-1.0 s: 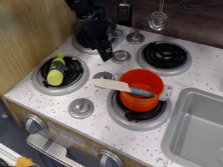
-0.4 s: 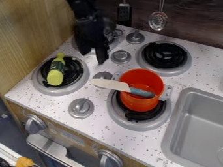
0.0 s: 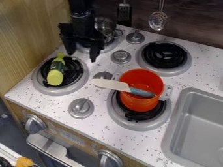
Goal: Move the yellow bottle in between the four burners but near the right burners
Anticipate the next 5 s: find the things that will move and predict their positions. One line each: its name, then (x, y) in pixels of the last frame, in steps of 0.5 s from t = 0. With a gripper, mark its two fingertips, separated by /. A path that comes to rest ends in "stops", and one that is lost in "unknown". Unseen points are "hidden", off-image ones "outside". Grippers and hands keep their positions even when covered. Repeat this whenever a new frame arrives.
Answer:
yellow bottle: (57, 70) (57, 70) (57, 70) (57, 70) (57, 69) (61, 67) (84, 59) (104, 54) (119, 51) (126, 53) (125, 63)
black robot gripper: (70, 55)/(93, 62) (53, 61)/(78, 65) (45, 73)/(69, 71) (45, 77)/(67, 75) (44, 79)/(65, 79) (47, 77)/(68, 82) (67, 67)/(85, 76) (89, 61)/(105, 70) (106, 60)/(121, 65) (114, 62)/(130, 65) (113, 73)/(130, 73)

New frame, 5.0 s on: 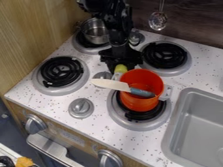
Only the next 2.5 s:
black robot gripper: (113, 73)/(130, 73) (113, 75)/(132, 74) (109, 74)/(131, 73) (102, 68)/(124, 69) (95, 63)/(117, 65) (89, 59)/(112, 62)

